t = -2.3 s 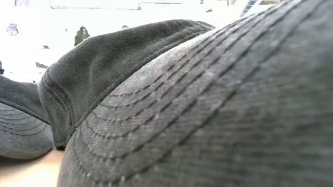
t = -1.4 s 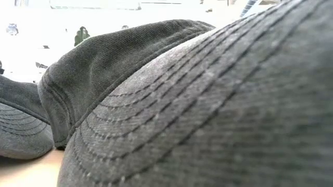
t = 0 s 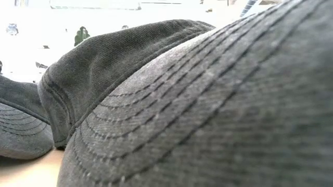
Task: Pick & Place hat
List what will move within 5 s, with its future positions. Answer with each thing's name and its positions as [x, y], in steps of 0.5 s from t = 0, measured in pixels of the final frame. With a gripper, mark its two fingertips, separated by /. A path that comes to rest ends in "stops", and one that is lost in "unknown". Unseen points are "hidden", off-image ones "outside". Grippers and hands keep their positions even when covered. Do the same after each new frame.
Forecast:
robot's left gripper: outside [136, 7]/[136, 5] [114, 37]/[114, 36] [90, 44]/[89, 42] [97, 40]/[96, 38] [107, 25]/[107, 24] [106, 19]/[105, 18] [92, 7]/[91, 5] [86, 2]/[85, 1] stops
robot's right gripper: outside outside [231, 6]/[231, 6] [243, 11]/[243, 11] [283, 5]/[283, 5] [324, 25]/[324, 25] [312, 9]/[312, 9] [261, 66]/[256, 71] [289, 84]/[273, 88] [316, 101]/[296, 102] [290, 105]/[283, 104]

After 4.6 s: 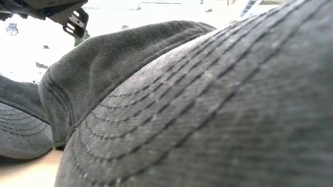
gray baseball cap: [200, 102] [198, 101] [193, 98] [189, 97] [177, 97] [168, 94] [155, 88] [162, 96] [174, 105] stops
robot's right gripper: [317, 110]/[301, 109] [293, 107]/[285, 106] outside/[318, 110] [312, 124]/[300, 121] [279, 107]/[272, 105] [262, 92]/[257, 91] [243, 59]/[240, 60] [229, 52]/[227, 52] [215, 46]/[213, 44] [212, 82]/[216, 84] [225, 85]/[232, 88]

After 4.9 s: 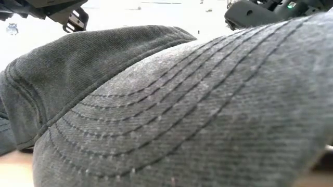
red baseball cap: hidden hidden hidden hidden [209, 23] [188, 8] hidden hidden hidden hidden hidden
robot's left gripper: [87, 1]/outside [87, 1]/outside [87, 1]/outside [87, 1]/outside outside outside outside outside outside outside outside
robot's right gripper: [222, 88]/[228, 90] [204, 83]/[215, 88] [195, 92]/[205, 96] [199, 77]/[199, 77] outside outside outside outside outside outside outside

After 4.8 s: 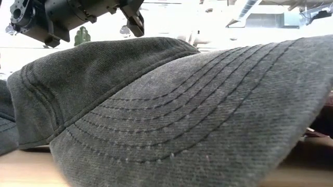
red baseball cap: hidden hidden hidden hidden hidden hidden hidden [161, 13] [153, 18] [155, 18] [156, 19]
robot's left gripper: outside outside outside outside outside outside outside [129, 32]/[129, 31] [124, 18]/[123, 18] [124, 21]/[124, 21] [127, 23]/[126, 23]

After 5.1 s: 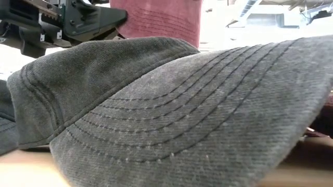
red baseball cap: [157, 19] [155, 18] [152, 18] [143, 15] [143, 14] [146, 13] [147, 12] [155, 11] [177, 8] [199, 5] [205, 16]
robot's left gripper: [127, 23]/[126, 23] [120, 20]/[119, 20] [104, 16]/[103, 15] [84, 5]/[82, 4] [84, 5]/[82, 4] [90, 1]/[88, 0] [90, 1]/[88, 1] [93, 3]/outside [102, 6]/outside [129, 23]/[108, 8] [143, 36]/[130, 23]

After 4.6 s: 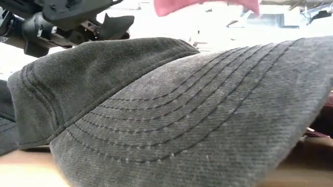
red baseball cap: [203, 4] [206, 19] [209, 34] [210, 57] [209, 65] hidden hidden hidden hidden hidden hidden
robot's left gripper: [133, 27]/[115, 13] [145, 38]/[133, 26] [152, 22]/[147, 14] [148, 24]/[145, 17] [144, 7]/[141, 1] [142, 7]/outside [142, 7]/[139, 1] [142, 7]/[139, 0] [142, 7]/[139, 1] [142, 8]/[139, 1] outside
robot's right gripper: outside outside [210, 16]/[210, 16] [209, 49]/[209, 49] [208, 55]/[208, 55] [206, 64]/[206, 64] [206, 69]/[206, 69] [207, 70]/[206, 71] [210, 66]/[210, 68] [215, 48]/[214, 54] [218, 23]/[211, 33]

